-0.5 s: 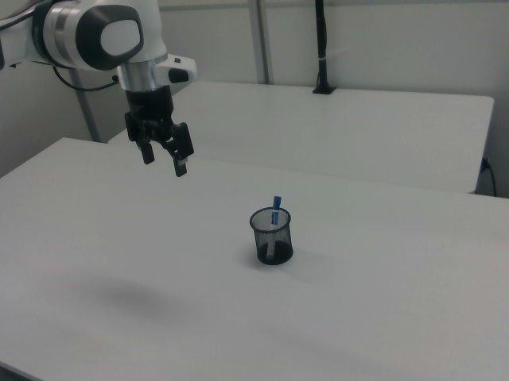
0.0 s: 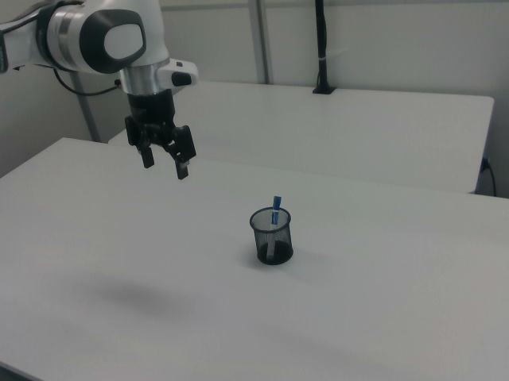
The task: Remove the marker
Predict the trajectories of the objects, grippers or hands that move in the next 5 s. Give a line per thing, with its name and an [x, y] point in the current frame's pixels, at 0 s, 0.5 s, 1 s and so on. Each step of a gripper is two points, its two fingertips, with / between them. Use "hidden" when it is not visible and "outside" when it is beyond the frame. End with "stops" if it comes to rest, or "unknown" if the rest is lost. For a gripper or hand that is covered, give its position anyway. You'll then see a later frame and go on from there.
blue and white marker: [274, 228] [274, 228] [274, 228] [274, 228] [274, 228] [273, 225] [266, 197] [259, 169] [244, 166] [220, 196] [195, 225]
gripper: [183, 177]/[152, 167] [199, 162]/[168, 153] [265, 166]/[234, 157] [300, 196]/[270, 190] [296, 197]/[274, 193] [286, 199]/[271, 196] [282, 195]/[277, 194] [282, 149]/[277, 148] [241, 129]/[235, 127] [199, 186]/[195, 184] [205, 206]/[198, 204]

